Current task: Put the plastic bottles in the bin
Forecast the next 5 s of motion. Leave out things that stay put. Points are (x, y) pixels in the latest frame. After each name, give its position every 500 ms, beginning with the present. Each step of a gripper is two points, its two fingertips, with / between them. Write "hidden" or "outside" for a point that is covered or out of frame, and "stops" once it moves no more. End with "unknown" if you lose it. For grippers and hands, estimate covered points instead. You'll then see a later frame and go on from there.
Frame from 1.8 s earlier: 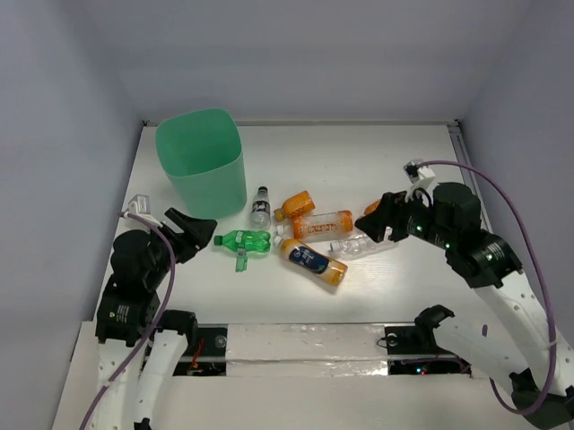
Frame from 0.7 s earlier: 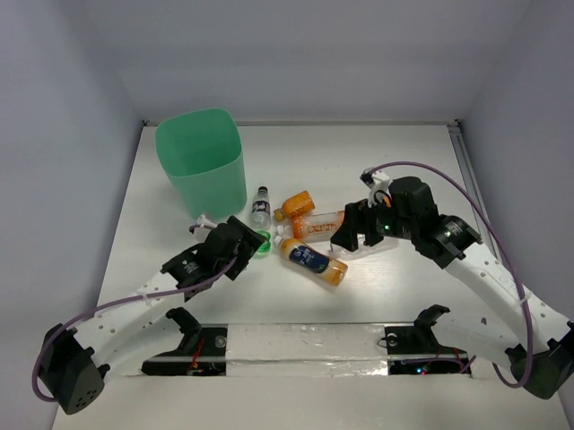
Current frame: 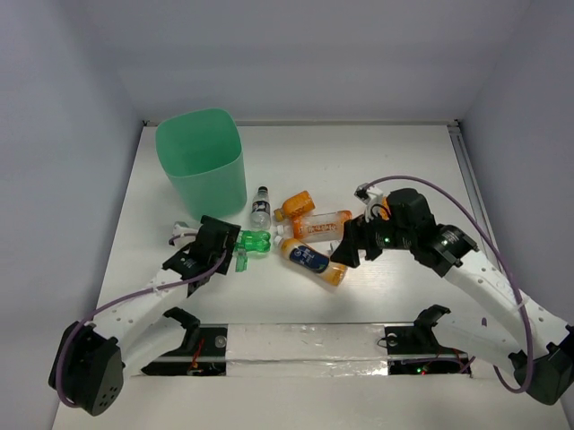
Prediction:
green plastic bottle: (244, 241) (245, 240) (245, 243) (235, 225) (234, 232) (235, 244) stops
tall orange bottle with navy label: (311, 260) (311, 260) (311, 260) (311, 260) (307, 264) (303, 267) (277, 210) (216, 105) (193, 146) (189, 162) (192, 160)
small orange bottle: (295, 206) (295, 206) (295, 206) (295, 206) (316, 197) (342, 187) (354, 175) (372, 161) (376, 148) (374, 134) (365, 123)
small clear bottle with black cap: (261, 209) (261, 209) (261, 209) (261, 209) (268, 181) (276, 148) (270, 130) hidden (267, 135) stops
robot's left gripper: (229, 254)/(238, 226) (227, 250)/(236, 225) (230, 245)/(237, 229) (218, 234)/(230, 220) (180, 141)/(186, 136) (217, 156)/(224, 153) (203, 194)/(215, 189) (213, 236)/(226, 229) (216, 244)/(238, 238) (240, 228)/(265, 230) (238, 232)/(264, 242)
robot's right gripper: (330, 259)/(347, 247) (326, 265)/(341, 254) (310, 266)/(327, 254) (298, 255)/(320, 241) (290, 273)/(307, 260) (291, 270)/(303, 262) (261, 196)/(275, 189) (201, 93)/(216, 93) (202, 108)/(228, 108) (324, 150)/(324, 150) (355, 196)/(366, 197)

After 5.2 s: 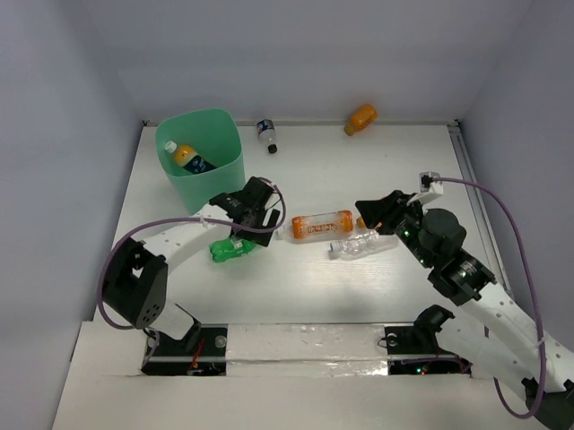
green plastic bottle: (236, 246) (240, 257) (257, 228) (236, 135) (196, 111) hidden hidden hidden hidden hidden hidden
clear bottle with orange label: (317, 226) (317, 226) (317, 226) (317, 226) (317, 226) (317, 226) (316, 222) (311, 191) (255, 118) (206, 125) hidden
clear unlabeled bottle: (365, 243) (365, 243) (365, 243) (365, 243) (365, 243) (365, 243) (371, 251) (375, 255) stops
small orange bottle: (361, 119) (363, 121) (367, 127) (370, 131) (370, 130) (367, 125) (365, 123) (366, 126) (369, 129) (369, 129) hidden
robot's left gripper: (235, 230)/(262, 241) (237, 243)/(264, 254) (246, 249)/(265, 254) (235, 110)/(257, 108) (179, 97)/(198, 86) (177, 117)/(208, 98) (184, 132)/(216, 118) (196, 140)/(226, 129) (184, 116)/(213, 109) (199, 117)/(226, 116) (283, 147)/(285, 148)
robot's right gripper: (358, 200)/(368, 201) (360, 207)/(374, 208) (365, 207)/(379, 209) (335, 211)/(341, 209) (314, 212)/(334, 199) (302, 231)/(320, 211) (301, 234)/(316, 216) (291, 193)/(305, 182) (242, 94)/(257, 90) (188, 105)/(213, 109) (306, 93)/(306, 93)

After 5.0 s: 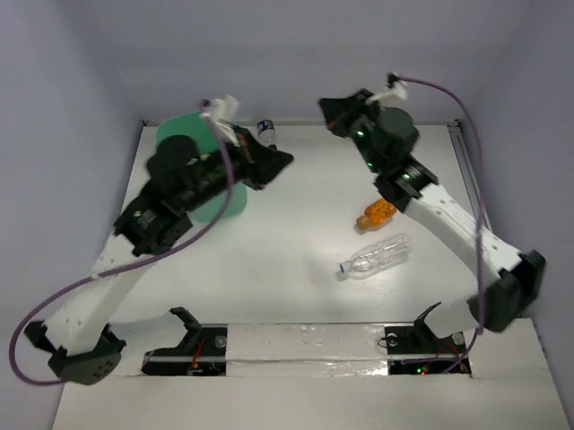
clear unlabeled bottle: (376, 255) (376, 255) (376, 255) (361, 240) (298, 169) (206, 106) (198, 119) (216, 152) (207, 161) stops
small orange patterned bottle: (377, 213) (377, 213) (377, 213) (377, 213) (377, 213) (374, 212) (347, 188) (273, 129) (189, 135) (181, 150) (178, 157)
robot's left gripper: (293, 155)/(295, 156) (350, 236)/(373, 257) (373, 240)/(394, 263) (353, 259)/(366, 273) (285, 163)/(305, 170) (194, 111)/(215, 106) (181, 117)/(206, 107) (175, 111)/(200, 100) (161, 76)/(173, 70) (285, 77)/(288, 77) (315, 145)/(322, 144)
robot's right gripper: (321, 98)/(321, 98) (434, 162)/(451, 181) (442, 175)/(463, 198) (408, 188)/(431, 207) (380, 202)/(400, 220) (367, 203)/(386, 222) (356, 196)/(372, 208) (256, 99)/(275, 107) (199, 123)/(226, 127) (356, 123)/(356, 123) (370, 197)/(370, 197)

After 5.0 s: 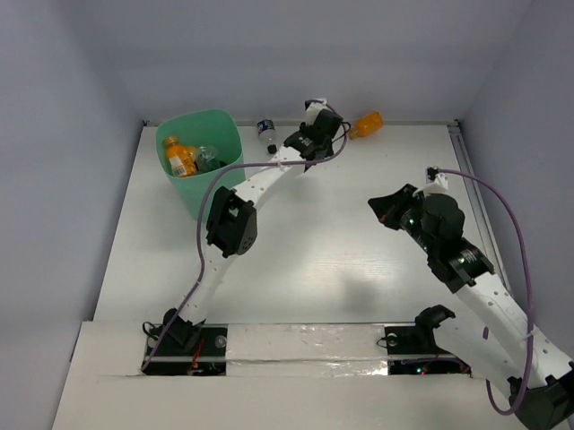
small clear bottle with black cap: (267, 135) (267, 135) (267, 135) hidden hidden hidden (317, 88) (210, 46) (181, 85) (197, 116) (219, 138)
robot's left gripper: (313, 147)/(321, 146) (283, 146)/(299, 141) (269, 154)/(285, 148) (262, 152)/(277, 146) (263, 153)/(277, 147) (266, 148)/(274, 145) (308, 145)/(316, 143) (219, 70)/(228, 65) (191, 121)/(199, 116) (202, 145)/(209, 140) (197, 165)/(215, 152)
robot's right gripper: (370, 199)/(370, 199) (365, 215)/(365, 215) (361, 225)/(362, 225) (361, 223)/(362, 223) (361, 218)/(362, 218) (360, 218)/(361, 218) (364, 191)/(376, 195) (369, 147)/(387, 165) (371, 120)/(383, 143) (366, 116)/(376, 140) (371, 110)/(379, 134)

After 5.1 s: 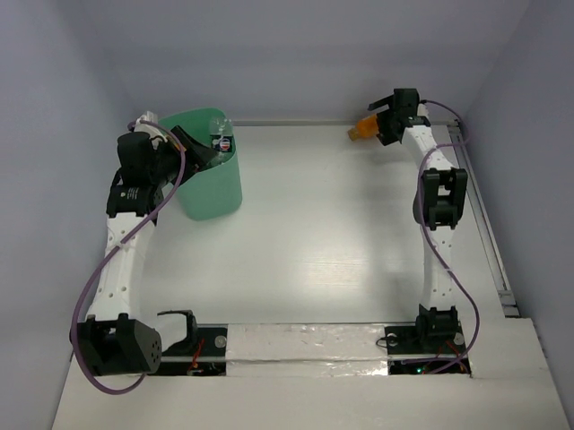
small orange bottle: (366, 127) (366, 128) (366, 128) (366, 129) (367, 142) (365, 156) (353, 171) (339, 180) (333, 181) (323, 166) (274, 127)
robot's left gripper: (197, 166)/(214, 152) (196, 168)/(214, 154) (193, 169)/(211, 155) (187, 175)/(205, 161) (188, 174)/(207, 160) (197, 177)/(216, 164) (205, 179)/(224, 168) (205, 181)/(226, 171) (208, 181)/(228, 172) (197, 177)/(220, 167) (167, 159)/(198, 147)
robot's right gripper: (371, 110)/(379, 134) (370, 112)/(377, 135) (370, 117)/(375, 137) (372, 122)/(374, 136) (379, 161)/(384, 173) (378, 135)/(390, 158) (362, 156)/(377, 176) (351, 160)/(378, 166) (326, 183)/(349, 184) (320, 187)/(336, 187) (257, 131)/(274, 128)

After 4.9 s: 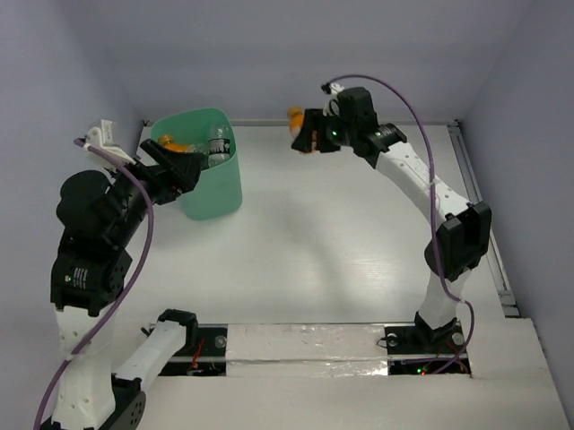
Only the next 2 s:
small orange bottle: (302, 130) (200, 121) (191, 132) (183, 143) (178, 146)
robot's left gripper: (177, 164)/(203, 154) (154, 159)/(186, 147) (156, 164)/(189, 150) (163, 162)/(196, 150) (194, 148)/(224, 137)
robot's right gripper: (292, 147)/(309, 145) (193, 141)/(209, 140) (186, 131)/(208, 137) (288, 131)/(288, 131) (406, 164)/(427, 172)

